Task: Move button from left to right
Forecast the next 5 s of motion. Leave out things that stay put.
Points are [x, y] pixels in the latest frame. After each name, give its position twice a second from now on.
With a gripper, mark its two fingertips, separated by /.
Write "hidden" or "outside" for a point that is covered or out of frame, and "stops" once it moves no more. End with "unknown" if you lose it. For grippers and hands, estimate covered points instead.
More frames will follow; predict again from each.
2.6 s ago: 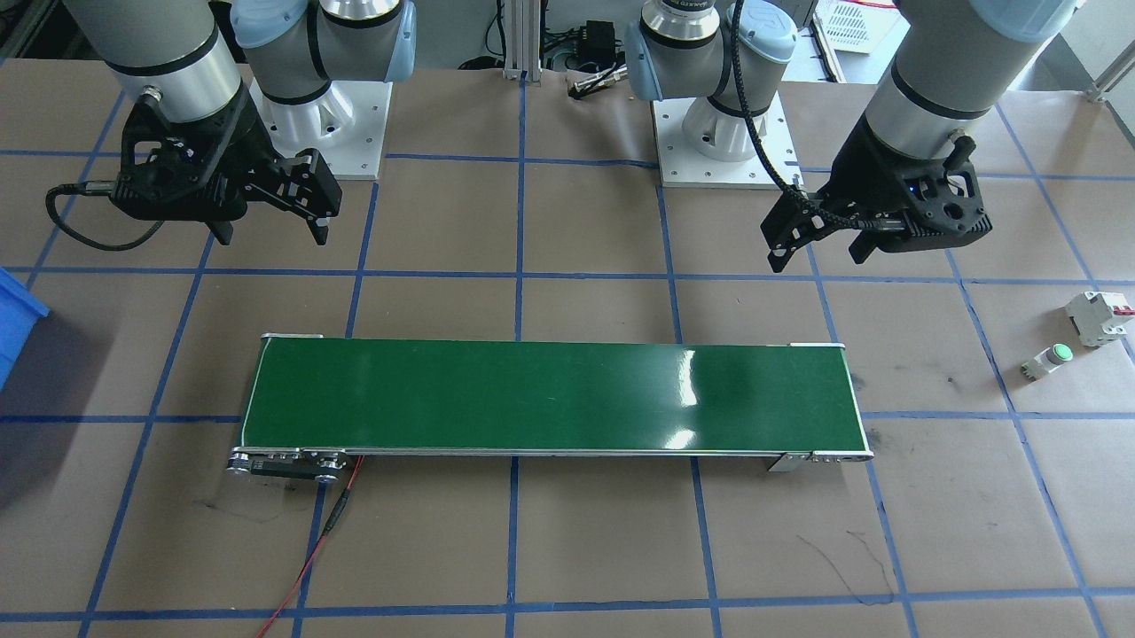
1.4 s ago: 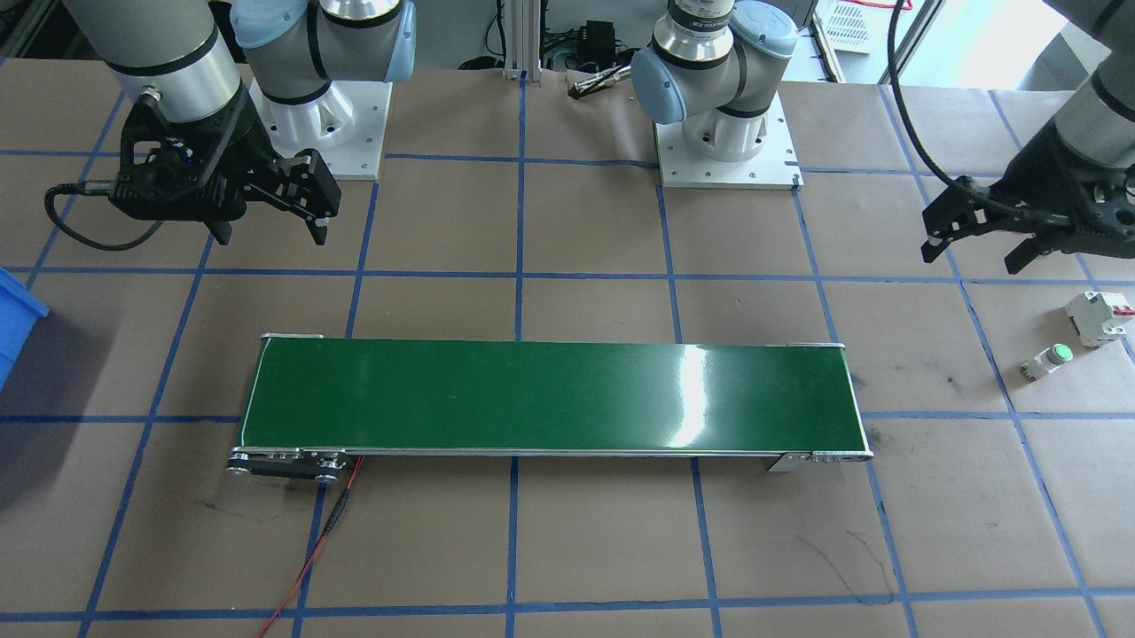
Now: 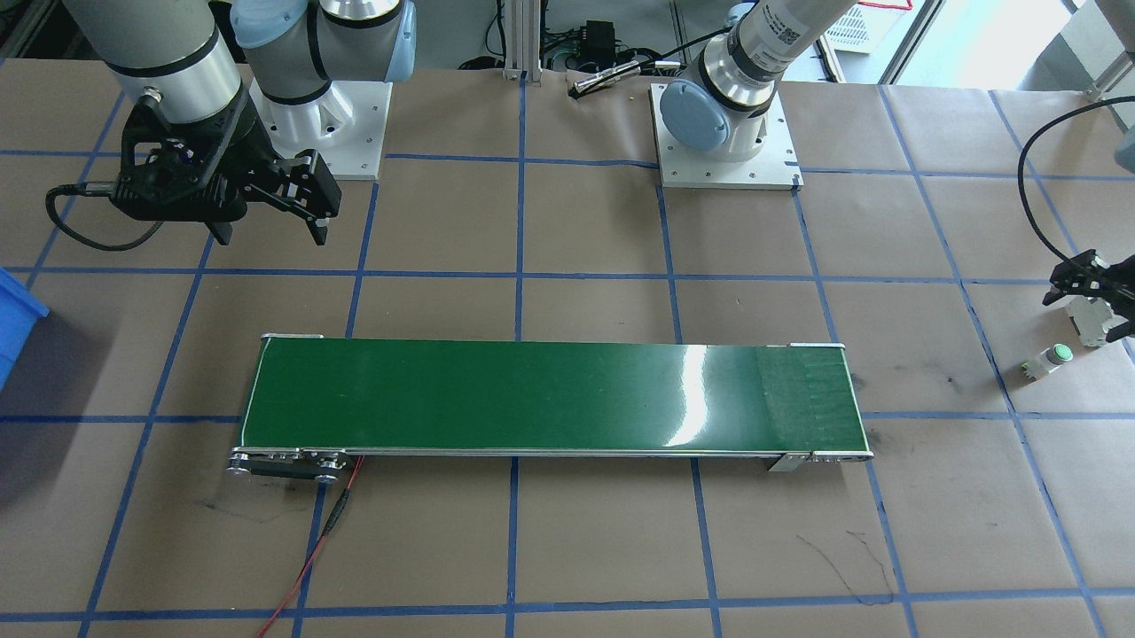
green-capped white push button: [1046, 362] [1046, 362] [1050, 359] [1058, 353] [1066, 348] [1049, 350] [1010, 359] [971, 367] [908, 380] [857, 388] [829, 389]
right gripper: [1045, 301]/[1110, 340] [1035, 319]/[1094, 362] [1034, 329]/[1085, 369] [1041, 332]/[1084, 363] [1048, 335]/[1084, 357] [1030, 341]/[1064, 356] [988, 350]/[1028, 358] [946, 359]/[990, 360] [887, 372]/[928, 374] [841, 377]/[884, 379] [824, 362]/[881, 367]

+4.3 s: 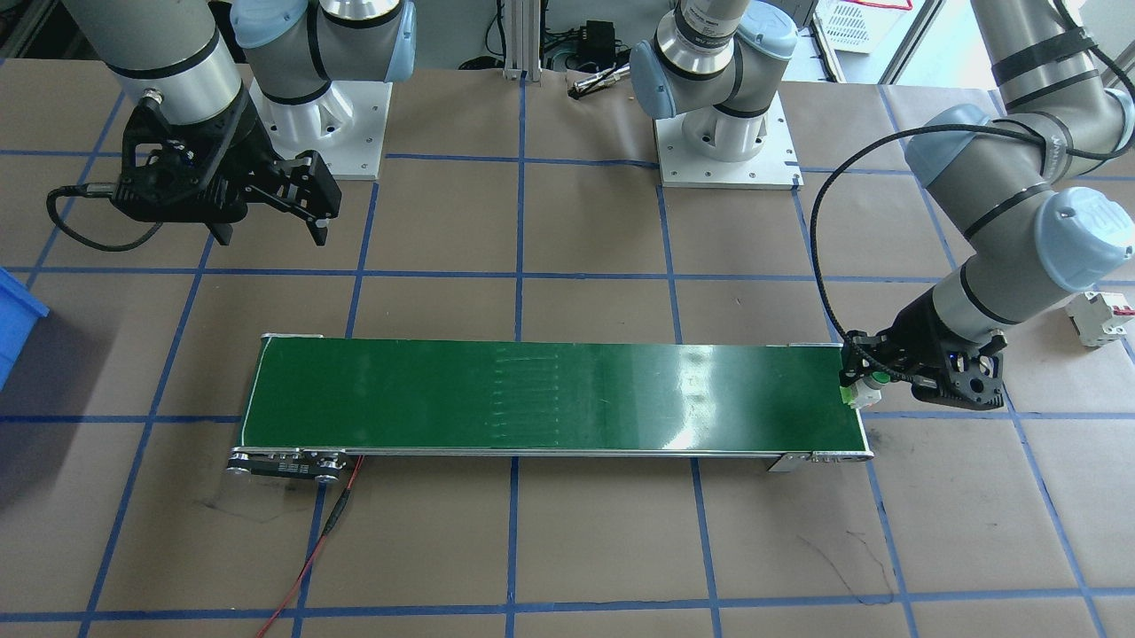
green-capped white push button: [865, 388] [838, 389] [810, 390] [775, 390] [735, 390] [695, 390] [656, 389] [615, 388] [572, 388] [531, 387] [489, 386]
left gripper: [225, 243]/[321, 243] [225, 243]/[321, 243] [225, 243]/[321, 243] [225, 243]/[321, 243] [225, 244]/[321, 245] [230, 254]/[323, 255] [246, 288]/[331, 286] [265, 323]/[344, 320] [289, 358]/[365, 356] [283, 356]/[354, 362] [284, 357]/[351, 367]
right gripper: [846, 381]/[885, 383] [829, 367]/[882, 371] [813, 352]/[879, 359] [815, 276]/[890, 274] [807, 250]/[886, 244] [792, 247]/[873, 240] [777, 249]/[857, 242] [767, 249]/[847, 242] [770, 246]/[849, 237] [768, 240]/[847, 232] [767, 235]/[847, 228]

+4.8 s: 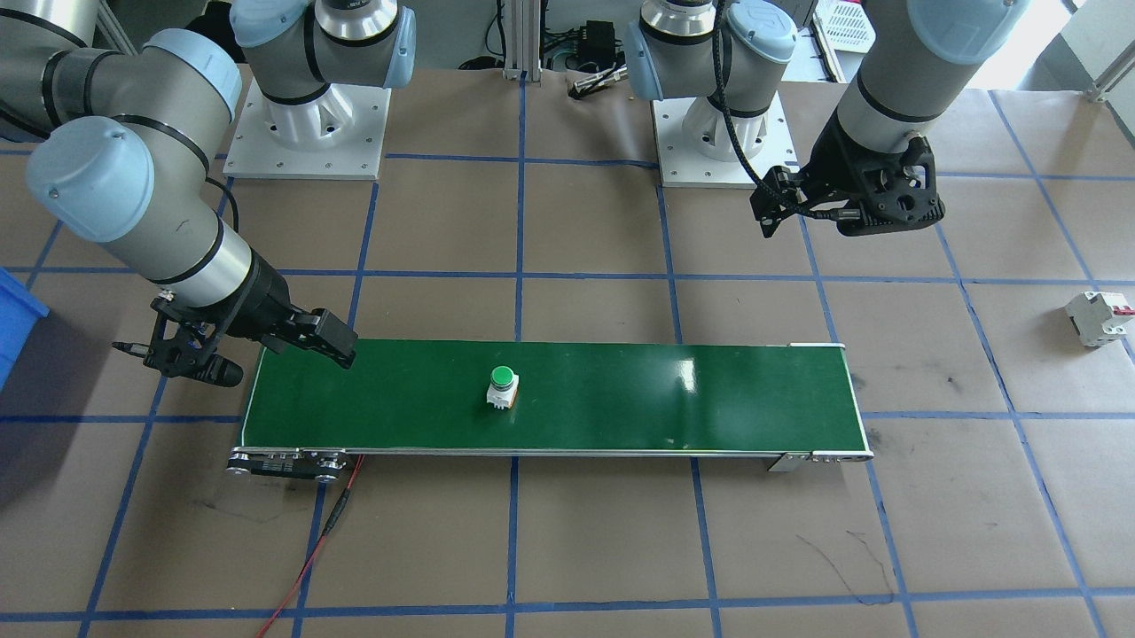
green-capped white push button: [502, 386] [462, 386] [423, 386] [382, 387] [337, 392] [287, 398] [152, 391] [4, 379] hidden hidden hidden
left gripper: [278, 354]/[346, 365] [295, 361]/[362, 372] [312, 367]/[378, 378] [326, 376]/[387, 386] [317, 388]/[364, 395] [271, 394]/[313, 399] [142, 389]/[173, 392] [0, 378]/[20, 381] outside outside outside

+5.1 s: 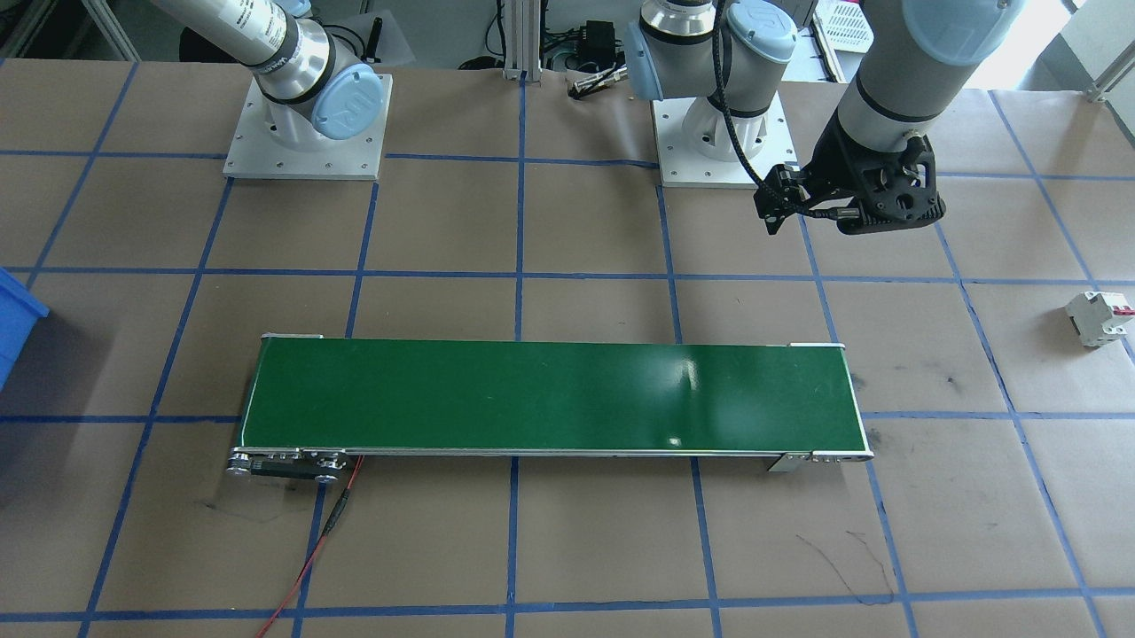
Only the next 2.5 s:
left gripper: outside outside outside [27, 257]/[87, 260] [128, 252]/[206, 251] [228, 246]/[325, 241]
right gripper: [773, 234]/[851, 227] [773, 234]/[851, 227] [773, 234]/[851, 227] [772, 236]/[850, 229] [766, 245]/[846, 238] [760, 253]/[842, 246]

